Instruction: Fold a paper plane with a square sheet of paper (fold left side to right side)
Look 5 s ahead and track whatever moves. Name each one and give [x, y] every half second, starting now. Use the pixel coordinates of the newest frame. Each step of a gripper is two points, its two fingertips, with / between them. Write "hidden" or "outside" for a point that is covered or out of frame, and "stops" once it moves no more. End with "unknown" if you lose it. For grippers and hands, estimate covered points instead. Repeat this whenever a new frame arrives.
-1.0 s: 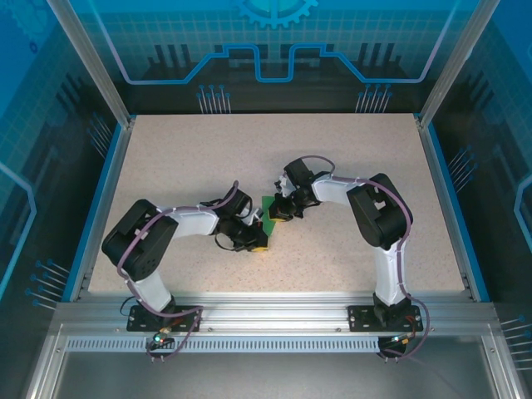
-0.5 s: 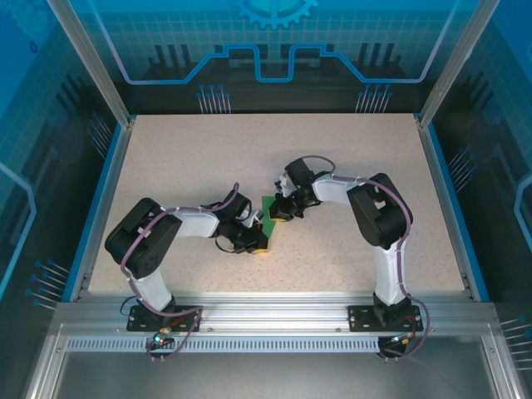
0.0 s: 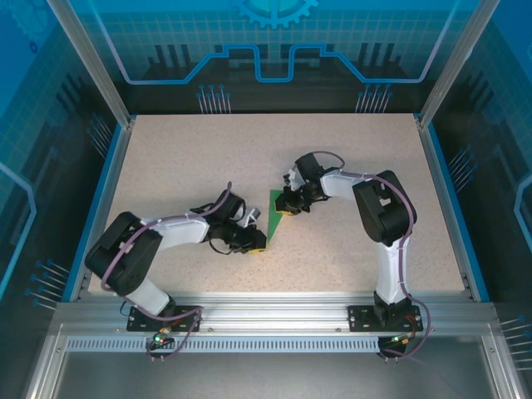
green paper plane: [277, 209] [278, 209] [278, 209] [277, 208] [273, 222] [289, 221] [291, 222] [292, 222] [292, 218] [300, 200] [304, 194]
robot's left gripper: [263, 250]/[267, 248] [232, 215]/[252, 210] [223, 213]/[245, 207] [222, 214]/[245, 207] [219, 208]/[243, 201] stops
robot's right gripper: [276, 211]/[278, 212] [275, 201]/[292, 203] [273, 215]/[289, 216] [283, 212]/[283, 212] [283, 226]/[283, 226] [298, 227]/[299, 227] [298, 221]/[309, 220] [288, 234]/[300, 234] [289, 234]/[292, 234] [295, 209]/[296, 209] [302, 207]/[304, 207]

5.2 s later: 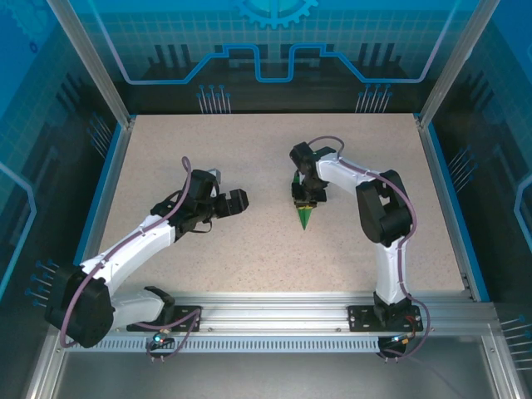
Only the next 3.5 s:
robot's left gripper: [217, 206]/[243, 199] [217, 206]/[243, 200] [216, 201]/[241, 194] [189, 182]/[216, 173] [163, 188]/[194, 182] [163, 192]/[192, 189] [175, 187]/[202, 187] [175, 186]/[202, 186]
robot's right gripper: [301, 208]/[304, 208] [300, 209]/[305, 209] [303, 201]/[313, 201] [344, 181]/[376, 184] [365, 202]/[395, 207] [353, 187]/[382, 187] [346, 187]/[374, 185] [345, 186]/[373, 182]

